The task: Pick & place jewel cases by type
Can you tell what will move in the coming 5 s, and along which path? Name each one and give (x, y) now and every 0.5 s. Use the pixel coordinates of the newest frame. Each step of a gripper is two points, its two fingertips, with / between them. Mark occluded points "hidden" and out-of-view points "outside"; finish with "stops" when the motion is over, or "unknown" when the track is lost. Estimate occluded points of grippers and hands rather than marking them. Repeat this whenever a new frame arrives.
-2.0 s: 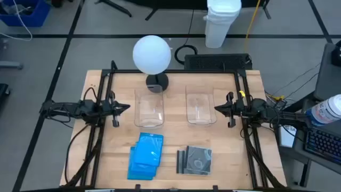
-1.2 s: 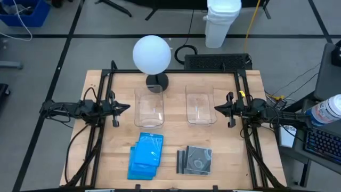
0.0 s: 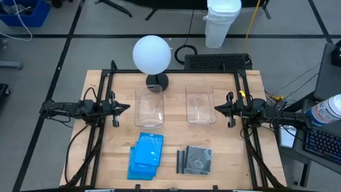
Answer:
robot's right gripper: (213, 108)/(213, 108) (213, 108)/(213, 108) (213, 108)/(213, 108) (213, 108)/(213, 108) (213, 108)/(213, 108) (213, 108)/(213, 108) (214, 108)/(214, 108) (218, 103)/(218, 102) (208, 110)/(208, 108) (223, 148)/(223, 148) (223, 152)/(223, 152)

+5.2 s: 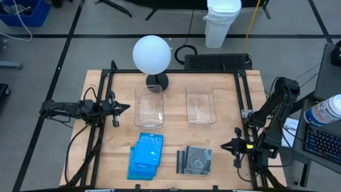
robot's left gripper: (131, 106)/(131, 106) (131, 106)/(131, 106) (130, 105)/(130, 105) (139, 114)/(139, 115) (163, 134)/(163, 134) (173, 153)/(172, 154) (175, 160)/(175, 162) (179, 170)/(179, 170) (184, 171)/(183, 173) (185, 174)/(183, 176) (185, 175)/(185, 175)
robot's right gripper: (220, 147)/(220, 146) (218, 152)/(218, 150) (217, 156)/(217, 154) (215, 152)/(215, 148) (214, 149)/(215, 141) (217, 147)/(219, 142) (215, 147)/(218, 142) (211, 144)/(214, 140) (212, 146)/(215, 141) (211, 149)/(213, 145) (211, 150)/(213, 146)

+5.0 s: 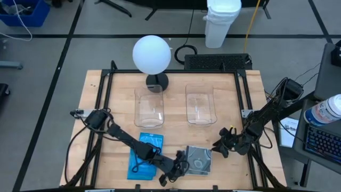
robot's left gripper: (185, 175)/(185, 175) (185, 176)/(184, 177) (185, 173)/(184, 175) (187, 169)/(186, 170) (188, 166)/(187, 168) (191, 161)/(190, 163) (195, 165)/(194, 166) (196, 163)/(195, 164) (197, 163)/(196, 165) (194, 161)/(194, 162) (194, 160)/(193, 162)
robot's right gripper: (211, 150)/(213, 146) (211, 150)/(213, 147) (210, 152)/(211, 149) (209, 152)/(211, 149) (209, 152)/(211, 149) (210, 153)/(212, 149) (211, 153)/(212, 150) (211, 153)/(211, 151) (211, 152)/(211, 152) (210, 154)/(210, 152) (221, 157)/(222, 155)

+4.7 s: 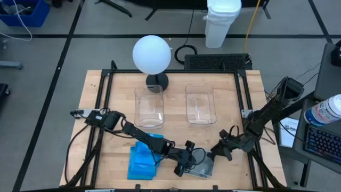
black CD jewel case: (201, 163) (202, 162) (202, 161) (202, 161) (202, 161) (202, 163) (202, 164) (202, 164) (201, 162) (200, 152) (199, 135)
robot's left gripper: (194, 161)/(194, 162) (194, 160)/(194, 161) (195, 158)/(194, 160) (195, 158)/(194, 160) (195, 158)/(194, 160) (195, 158)/(194, 159) (195, 161)/(194, 163) (173, 163)/(172, 165) (169, 168)/(168, 169) (161, 168)/(159, 170) (158, 167)/(157, 169)
robot's right gripper: (211, 154)/(211, 151) (222, 158)/(223, 156) (217, 154)/(219, 152) (213, 154)/(214, 151) (213, 157)/(214, 155) (214, 158)/(214, 157) (214, 158)/(214, 157) (213, 159)/(213, 158) (213, 157)/(213, 156) (212, 151)/(211, 150) (214, 116)/(215, 115)

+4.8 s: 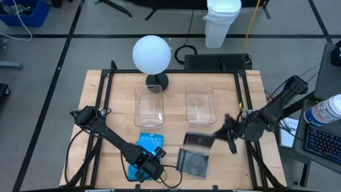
black CD jewel case: (199, 140) (199, 127) (199, 115) (199, 102) (196, 108) (192, 113) stops
robot's left gripper: (158, 166)/(157, 168) (158, 167)/(157, 169) (160, 166)/(158, 167) (159, 166)/(158, 167) (158, 164)/(157, 165) (158, 164)/(157, 165) (158, 164)/(157, 165) (158, 164)/(157, 165) (159, 164)/(158, 165) (154, 164)/(153, 166) (135, 170)/(134, 172)
robot's right gripper: (212, 135)/(212, 134) (213, 101)/(213, 100) (204, 97)/(205, 96) (204, 94)/(205, 93) (201, 100)/(201, 100) (199, 101)/(200, 101) (200, 102)/(203, 101) (199, 103)/(202, 100) (200, 99)/(203, 95) (200, 102)/(201, 95) (195, 123)/(195, 116)

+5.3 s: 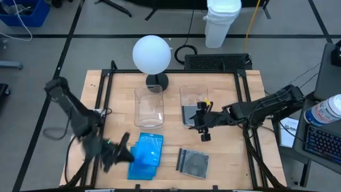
robot's left gripper: (137, 159)/(136, 161) (132, 139)/(132, 139) (133, 136)/(133, 137) stops
robot's right gripper: (189, 126)/(189, 119) (191, 126)/(190, 119) (197, 128)/(197, 122) (197, 127)/(197, 121) (197, 129)/(197, 127) (197, 128)/(197, 128) (194, 132)/(194, 128) (185, 130)/(185, 124) (166, 156)/(165, 152) (164, 159)/(162, 155) (161, 166)/(158, 159)

